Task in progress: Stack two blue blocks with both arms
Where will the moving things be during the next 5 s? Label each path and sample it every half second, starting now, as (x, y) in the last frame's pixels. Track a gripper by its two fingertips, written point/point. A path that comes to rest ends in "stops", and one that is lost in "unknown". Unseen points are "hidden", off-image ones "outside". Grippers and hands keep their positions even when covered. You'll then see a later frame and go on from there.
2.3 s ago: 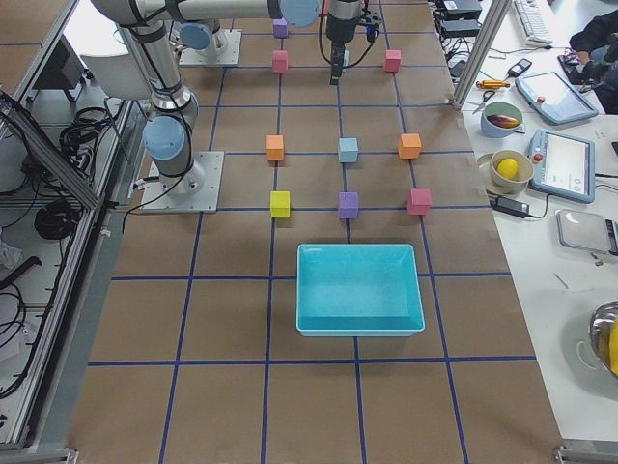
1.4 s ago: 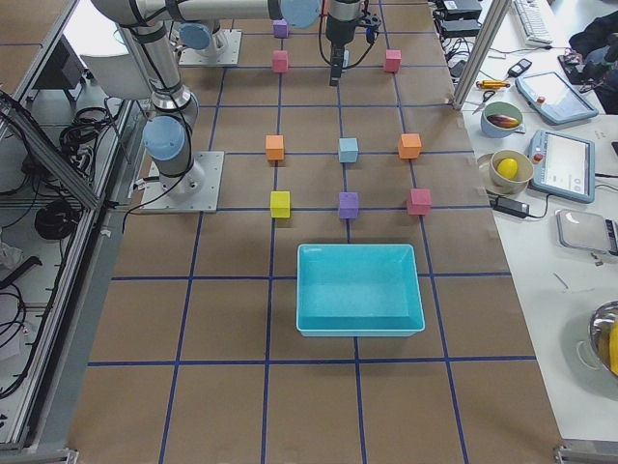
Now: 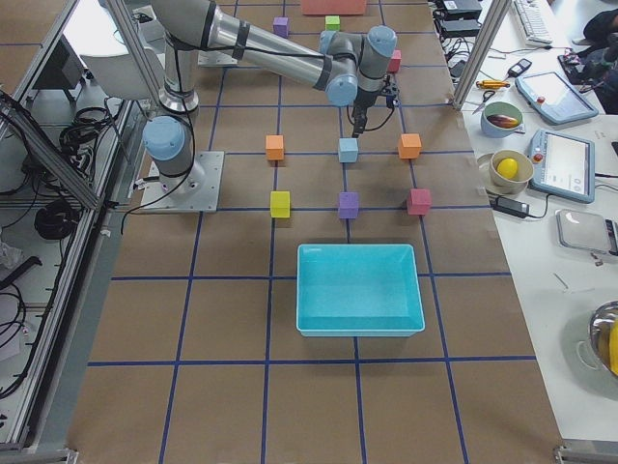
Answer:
light blue block: (348, 150) (348, 150) (352, 147) (357, 144) (359, 128) (361, 109) (361, 101) stops
left gripper: (355, 137)/(355, 129) (351, 152)/(350, 143) (354, 151)/(353, 143) (358, 148)/(357, 141) (360, 132)/(359, 124) (362, 113)/(361, 106) (361, 104)/(361, 97) (359, 103)/(359, 96) (365, 102)/(365, 94) (363, 99)/(363, 92) (353, 95)/(353, 87)

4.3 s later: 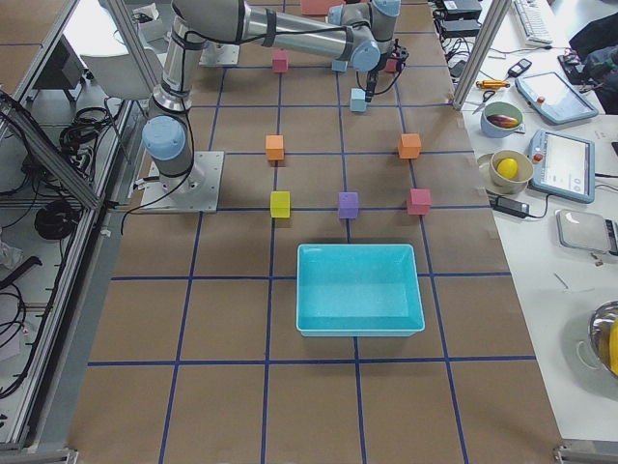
light blue block: (340, 60) (340, 60) (340, 60) (344, 63) (352, 69) (360, 76) (363, 81) (360, 86) stops
left gripper: (368, 102)/(368, 94) (357, 97)/(357, 89) (347, 92)/(347, 84) (340, 89)/(340, 81) (337, 89)/(337, 82) (334, 89)/(334, 82) stops
right gripper: outside outside outside (344, 66)/(344, 59) (352, 73)/(352, 66) (361, 81)/(361, 73) (363, 87)/(363, 79) (360, 92)/(360, 83) (365, 82)/(365, 74) (370, 69)/(370, 62) outside

